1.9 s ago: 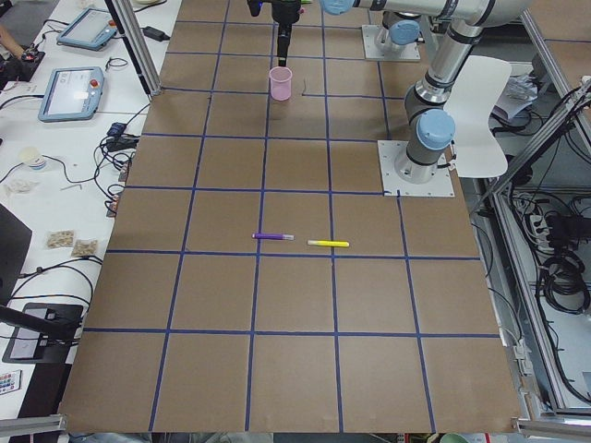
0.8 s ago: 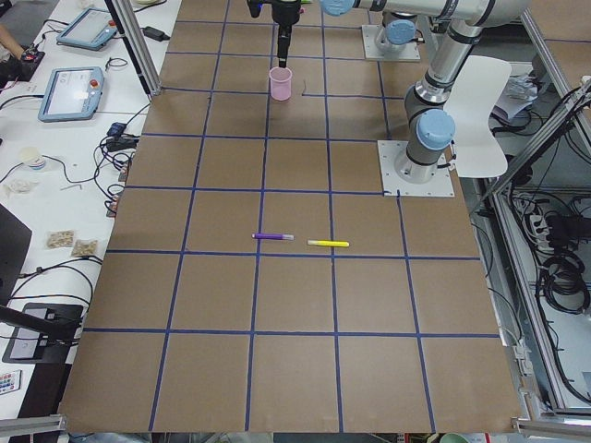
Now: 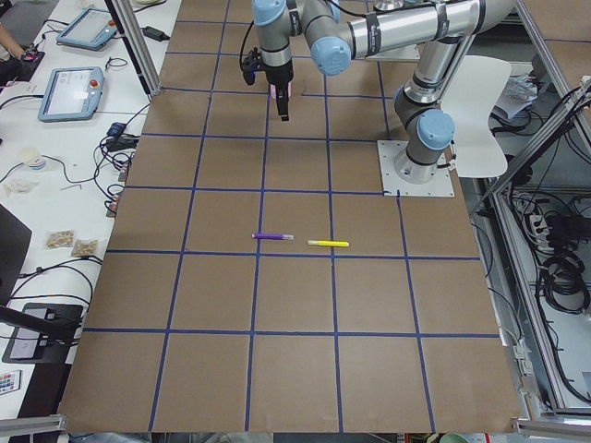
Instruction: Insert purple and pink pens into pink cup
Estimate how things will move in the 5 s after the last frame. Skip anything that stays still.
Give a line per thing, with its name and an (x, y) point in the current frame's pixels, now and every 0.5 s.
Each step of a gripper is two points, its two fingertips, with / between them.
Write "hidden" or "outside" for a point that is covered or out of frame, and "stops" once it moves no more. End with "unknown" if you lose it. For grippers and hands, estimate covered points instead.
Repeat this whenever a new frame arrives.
purple pen: (273, 236) (273, 236) (273, 236) (273, 236) (273, 236) (273, 236) (273, 236) (273, 235) (272, 234) (272, 225) (272, 216)
pink pen: hidden (293, 14) (293, 14) (293, 14) (293, 13) (292, 12) (281, 10) (269, 7) (258, 5) (267, 31) (276, 57)
robot's left gripper: (286, 122)/(286, 103) (285, 168)/(283, 145) (278, 203)/(277, 180) (269, 232)/(273, 209) (259, 248)/(265, 225) (261, 245)/(267, 223) (262, 243)/(266, 227) (263, 238)/(264, 234) (262, 235)/(263, 231) (263, 225)/(263, 221) (263, 218)/(263, 213)
robot's right gripper: outside outside (303, 8)/(293, 1) (303, 13)/(294, 7) (302, 14)/(296, 10) (302, 10)/(300, 9) outside outside outside (273, 19)/(270, 17) (284, 38)/(280, 37)

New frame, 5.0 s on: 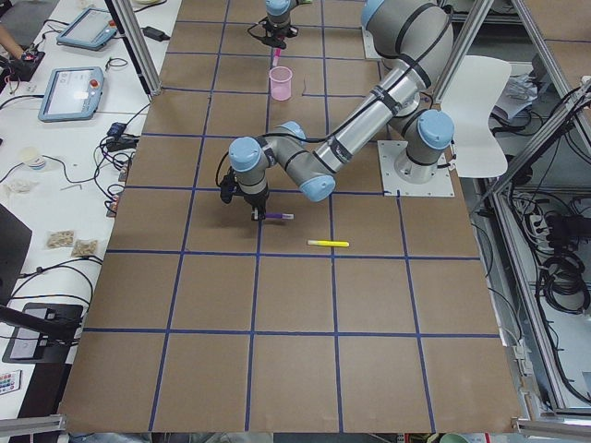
purple pen: (272, 216) (270, 211) (268, 204) (264, 182) (260, 160) (259, 127) (262, 85) (264, 48) (266, 52) (268, 56) (269, 60)
pink pen: (276, 56) (278, 67) (281, 77) hidden hidden hidden hidden (281, 78) stops
robot's left gripper: (263, 218)/(263, 213) (262, 216)/(263, 211) (259, 208)/(259, 203) (254, 197)/(255, 193) (250, 173)/(251, 168) (248, 116)/(249, 112) (249, 68)/(251, 64) (256, 46)/(257, 43) (254, 44)/(255, 40) (261, 52)/(260, 48) (262, 56)/(262, 53)
robot's right gripper: (283, 38)/(279, 36) (290, 47)/(286, 46) (291, 52)/(287, 52) (293, 54)/(279, 51) (285, 30)/(264, 22) outside outside outside outside stops

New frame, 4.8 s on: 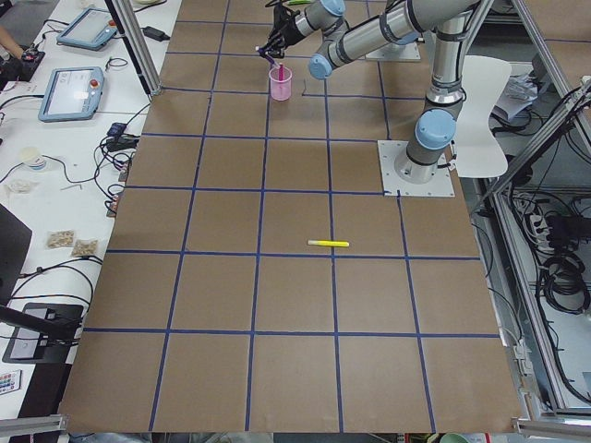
purple pen: (269, 59) (269, 62) (269, 64) (269, 66) (270, 69) (273, 73) (277, 77) stops
robot's left gripper: (261, 57)/(261, 53) (261, 57)/(261, 53) (260, 59)/(260, 55) (260, 60)/(260, 56) (260, 62)/(260, 59) (262, 64)/(262, 61) (263, 69)/(263, 57) (264, 69)/(264, 52) (261, 71)/(261, 55) (255, 65)/(254, 50) (256, 78)/(254, 60)

